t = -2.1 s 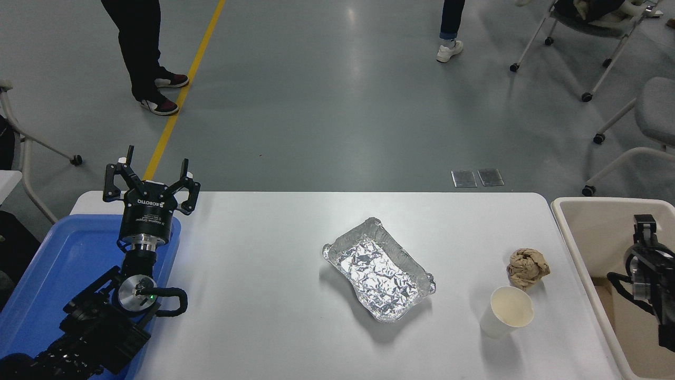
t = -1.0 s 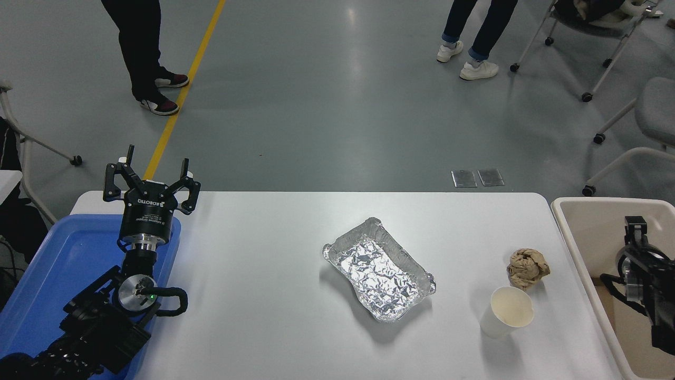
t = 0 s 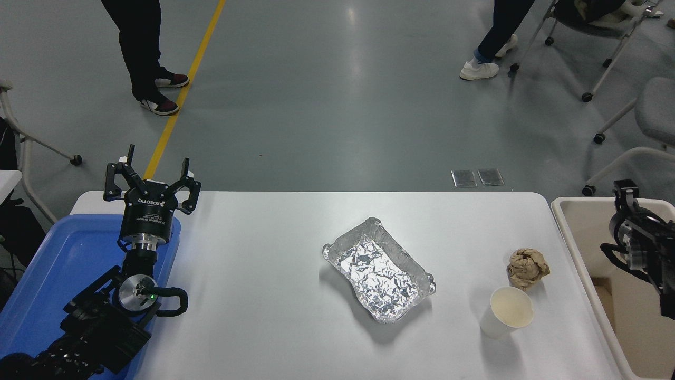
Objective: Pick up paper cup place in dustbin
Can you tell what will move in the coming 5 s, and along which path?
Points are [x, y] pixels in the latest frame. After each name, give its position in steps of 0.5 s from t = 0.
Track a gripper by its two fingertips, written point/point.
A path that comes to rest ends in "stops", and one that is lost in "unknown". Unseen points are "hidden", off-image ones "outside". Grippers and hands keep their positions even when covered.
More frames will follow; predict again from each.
white paper cup: [507, 311] [507, 311] [507, 311] [507, 311] [507, 311] [507, 311] [507, 311] [507, 311] [507, 310] [521, 310] [542, 286]
robot's right gripper: [620, 197]/[623, 237] [582, 166]/[608, 199] [549, 205]/[597, 220] [561, 221]/[621, 223] [554, 209]/[618, 216] [527, 243]/[581, 252] [517, 290]/[565, 303] [511, 305]/[556, 319] [528, 312]/[528, 312] [534, 320]/[534, 320] [556, 294]/[556, 294]

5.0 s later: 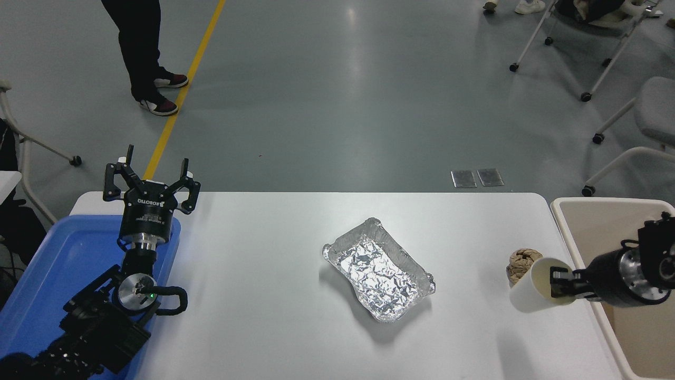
white paper cup: [542, 285] [556, 221] [583, 177] [611, 180] [634, 210] [652, 259] [654, 281] hidden hidden hidden hidden
robot's right gripper: [557, 292]/[557, 292] [570, 220]/[570, 220] [596, 190]/[596, 190] [631, 177]/[631, 177] [649, 217]/[649, 217] [669, 275]/[669, 275] [662, 277]/outside [632, 229]/[664, 262] [558, 155]/[587, 184] [477, 190]/[521, 203] [492, 218]/[547, 216]

